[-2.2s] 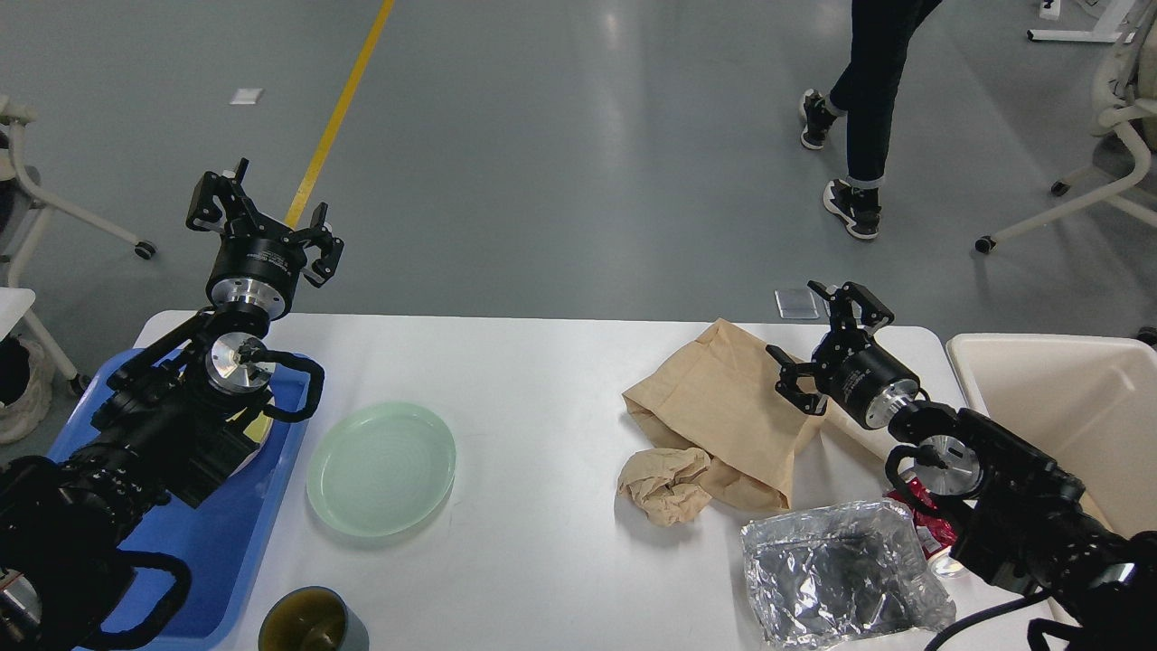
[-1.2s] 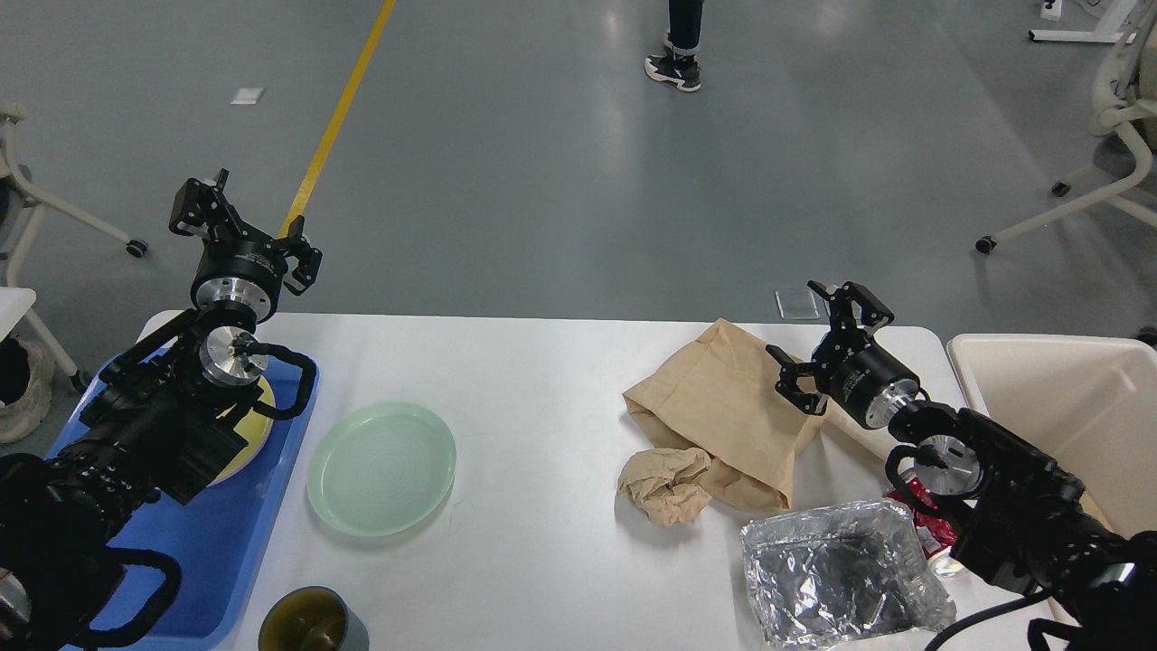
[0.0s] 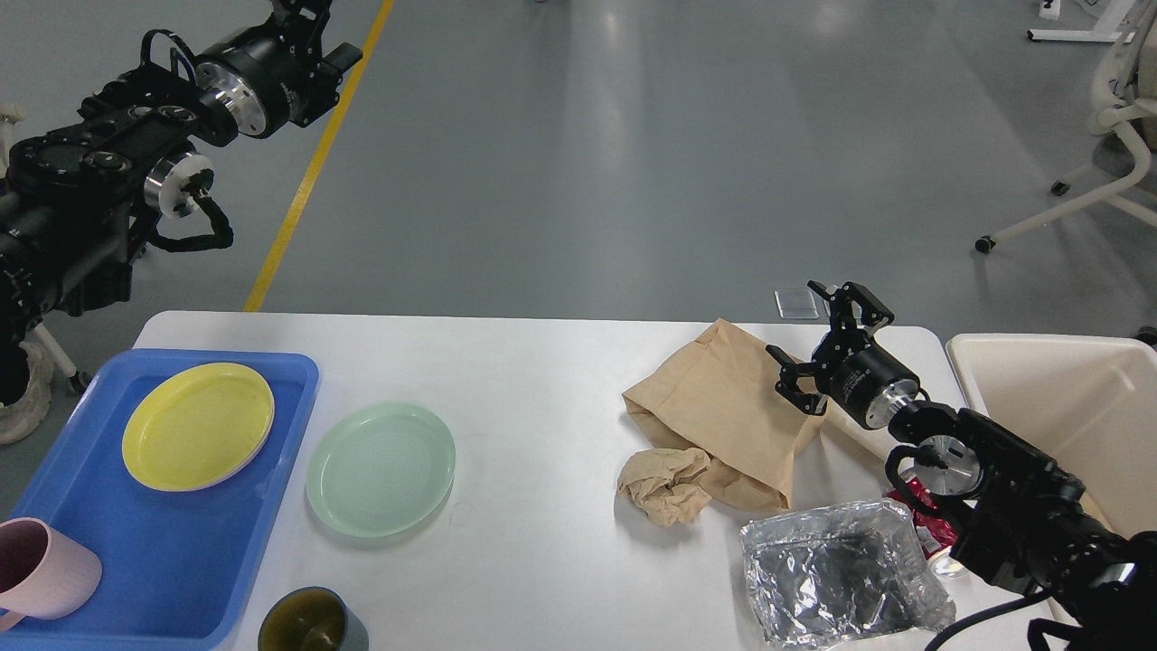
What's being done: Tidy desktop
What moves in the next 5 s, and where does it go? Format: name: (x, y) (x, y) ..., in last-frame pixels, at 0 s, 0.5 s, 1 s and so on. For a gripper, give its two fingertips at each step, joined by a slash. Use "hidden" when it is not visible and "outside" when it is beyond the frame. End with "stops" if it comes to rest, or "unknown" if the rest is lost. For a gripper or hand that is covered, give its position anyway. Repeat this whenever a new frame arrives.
robot's left gripper: outside/(325, 51) (470, 98)/(433, 158) (428, 142)/(373, 185) (453, 184)/(394, 225) (426, 324)/(353, 356) (387, 401)/(316, 441) (353, 501)/(281, 554) (361, 530)/(291, 585) (392, 558)/(323, 614) (363, 560)/(288, 604) (371, 548)/(291, 576)

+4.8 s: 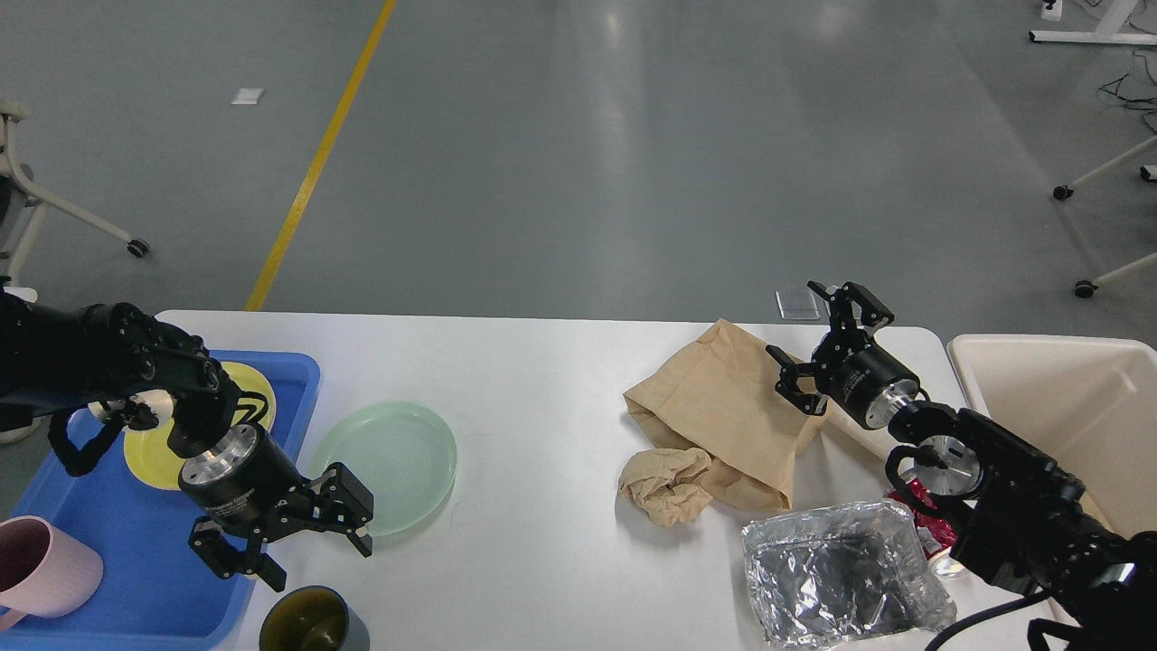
dark teal mug: (313, 626) (313, 626) (313, 626) (313, 626) (313, 626) (313, 626) (313, 626) (313, 626) (309, 636) (297, 647) (245, 610)
robot's left gripper: (364, 552)/(287, 587) (403, 579)/(321, 598) (411, 593)/(327, 604) (405, 614)/(322, 617) (399, 622)/(316, 620) (397, 630)/(316, 623) (389, 621)/(329, 614) (369, 632)/(345, 630) (347, 649)/(340, 649) outside (296, 608)/(296, 608)

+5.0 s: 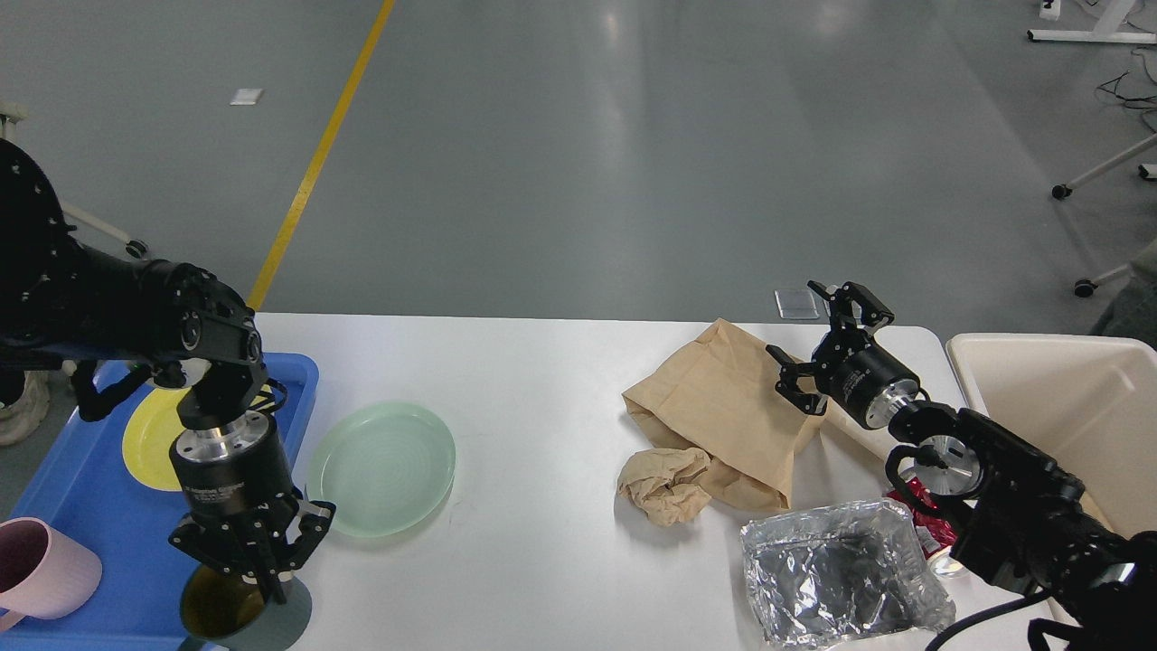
dark teal mug: (244, 609) (138, 566) (125, 578) (120, 569) (148, 557) (142, 585) (139, 600) stops
robot's left gripper: (294, 606)/(294, 606) (180, 548)/(179, 548) (163, 548)/(159, 549) (159, 538)/(152, 540) (184, 523)/(133, 535) (209, 504)/(124, 526) (224, 451)/(136, 472) (223, 456)/(135, 478) (269, 456)/(183, 474) (281, 464)/(199, 487) (290, 452)/(210, 479)

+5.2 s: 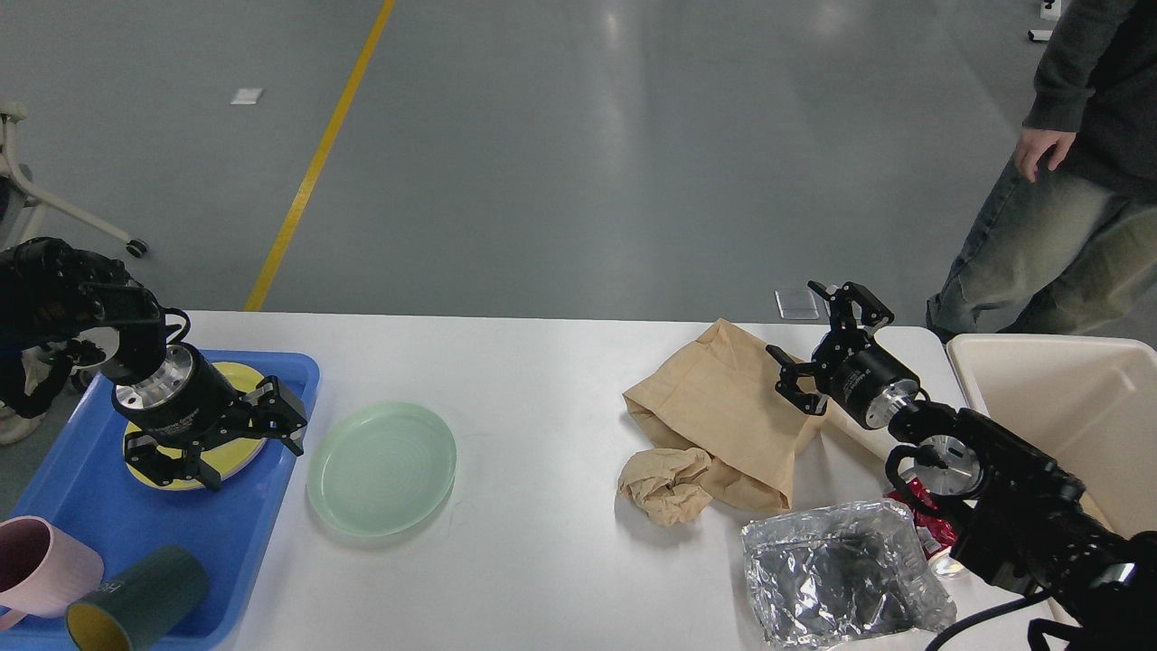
pale green plate: (381, 470) (381, 470) (381, 470) (381, 470) (381, 470) (381, 470) (382, 470) (392, 477) (422, 507) (411, 506) (313, 470)
robot's left gripper: (295, 447)/(220, 479) (311, 458)/(249, 502) (327, 459)/(269, 503) (366, 478)/(310, 522) (362, 489)/(311, 529) (352, 498)/(302, 538) (355, 508)/(326, 531) (354, 526)/(341, 536) (352, 547)/(352, 547) (350, 546)/(350, 546) (271, 477)/(271, 478)

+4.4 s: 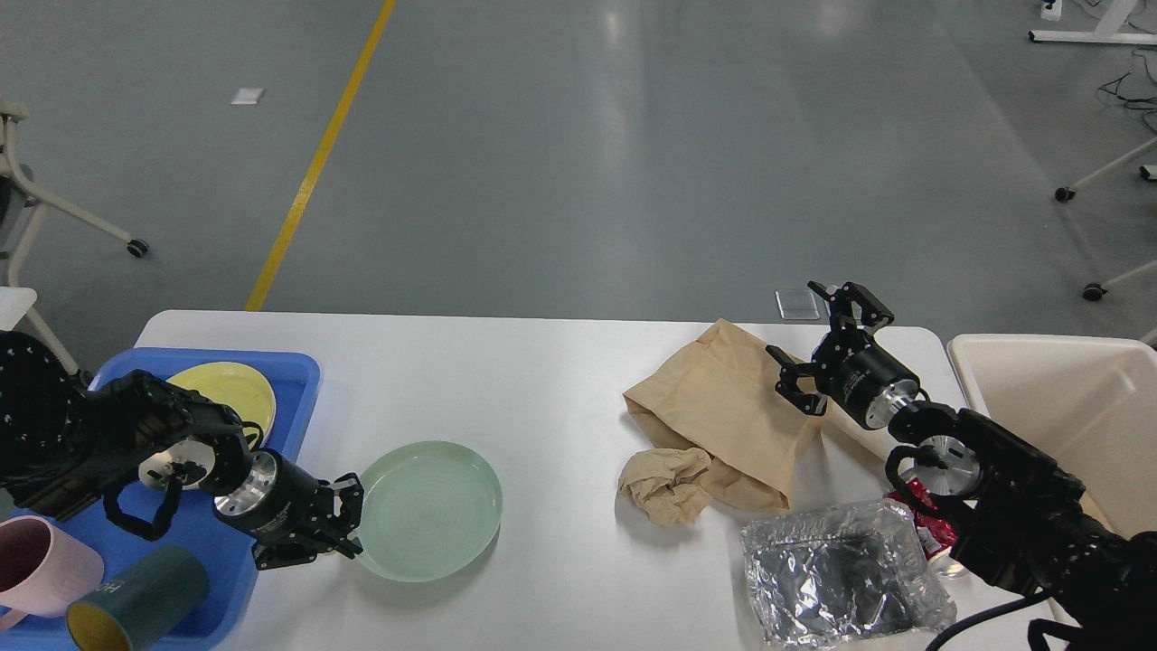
pale green plate: (427, 512) (329, 475) (231, 439) (178, 418) (138, 403) (145, 397) (203, 409) (209, 424) stops
robot's left gripper: (352, 549)/(352, 549) (290, 496)/(289, 496) (95, 446)/(94, 447) (91, 451)/(88, 452) (34, 429)/(32, 431) (46, 433)/(44, 434) (117, 431)/(109, 434) (145, 419)/(69, 454) (161, 388)/(72, 426) (280, 148)/(205, 191) outside/(303, 59)

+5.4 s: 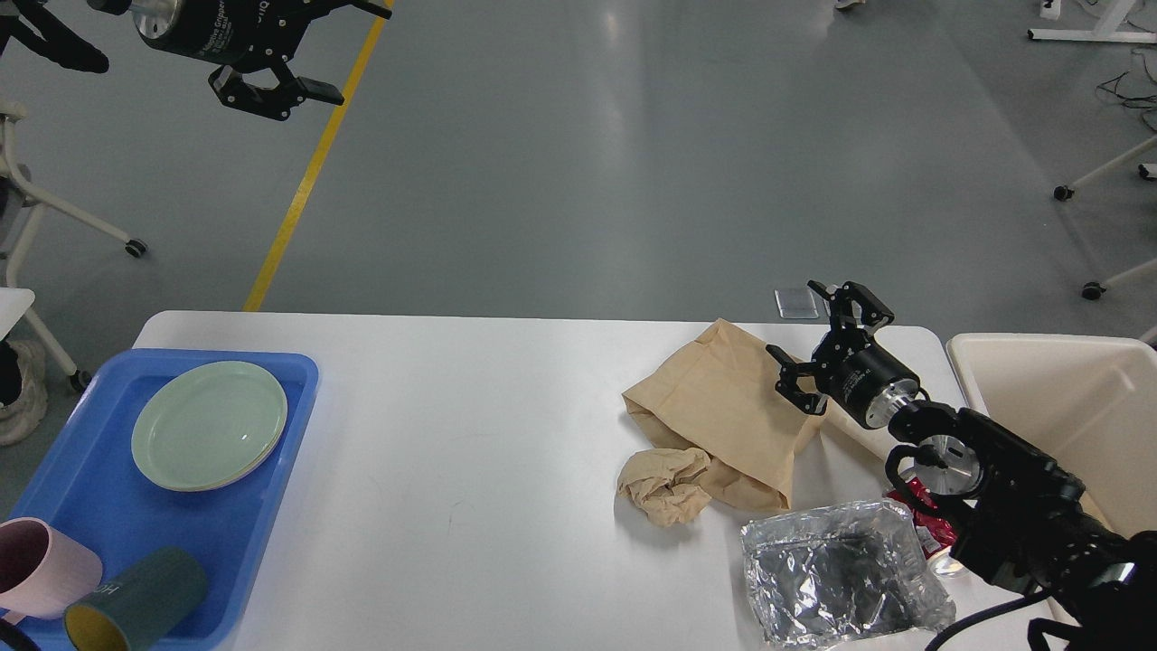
robot's left gripper: (382, 10)/(339, 88) (424, 4)/(413, 96) (450, 95)/(451, 177) (438, 229)/(460, 294) (445, 278)/(474, 338) (363, 231)/(419, 277) (334, 231)/(398, 269) (321, 229)/(388, 265) stops
robot's right gripper: (806, 279)/(769, 338) (806, 279)/(769, 338) (806, 279)/(769, 338) (806, 280)/(769, 338) (806, 280)/(769, 338) (806, 280)/(769, 338) (806, 279)/(769, 338) (806, 279)/(769, 338) (806, 280)/(769, 338) (807, 261)/(764, 317) (874, 231)/(822, 286)

